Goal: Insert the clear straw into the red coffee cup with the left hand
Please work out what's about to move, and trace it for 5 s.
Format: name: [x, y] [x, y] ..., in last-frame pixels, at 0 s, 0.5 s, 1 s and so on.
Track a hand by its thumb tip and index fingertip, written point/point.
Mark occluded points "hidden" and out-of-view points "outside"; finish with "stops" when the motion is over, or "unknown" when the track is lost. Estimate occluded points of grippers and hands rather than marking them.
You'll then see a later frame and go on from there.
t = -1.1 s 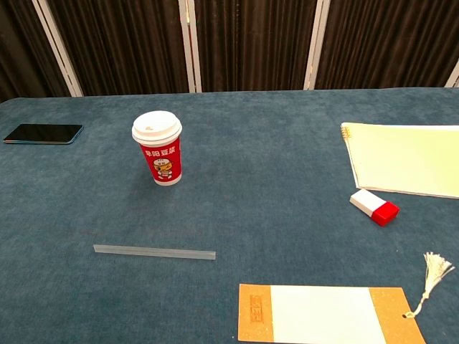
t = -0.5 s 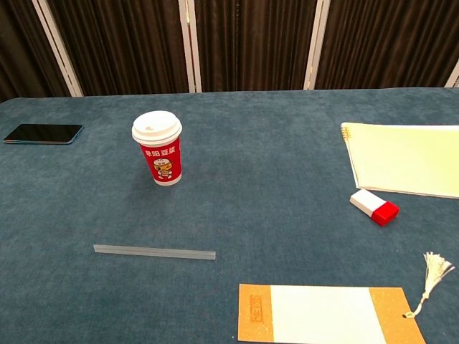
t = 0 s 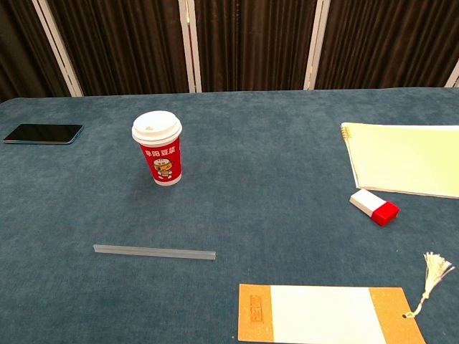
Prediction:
clear plastic straw: [154, 252] [154, 252] [154, 252] [154, 252] [154, 252] [154, 252] [154, 252] [154, 253] [149, 234] [142, 185] [168, 127]
left robot hand: outside outside [0, 201]/[8, 181] [67, 236]/[76, 220] [111, 245]/[119, 231] [144, 249]/[150, 235] [155, 255]/[160, 240] [158, 262]/[162, 248] [154, 243]/[157, 232] [148, 194]/[151, 185] [171, 135]/[171, 125]

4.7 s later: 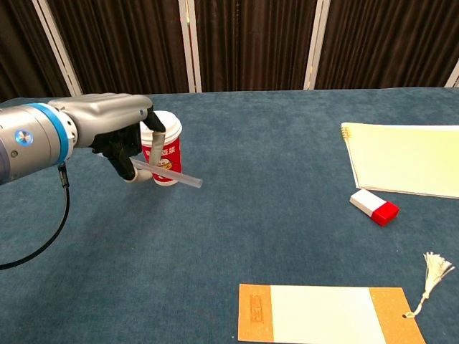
clear plastic straw: [143, 166] [184, 101] [157, 42] [136, 29] [133, 44] [140, 55] [145, 64] [148, 73] [150, 102] [151, 135] [151, 135]
left robot hand: [151, 174]/[153, 166] [185, 109]/[183, 98] [162, 41]/[158, 33] [144, 26]/[138, 18] [140, 41]/[134, 34] [147, 56]/[141, 48] [151, 67]/[146, 59] [154, 76]/[149, 68] [151, 82]/[147, 72] [131, 87]/[132, 68] [72, 93]/[87, 42]

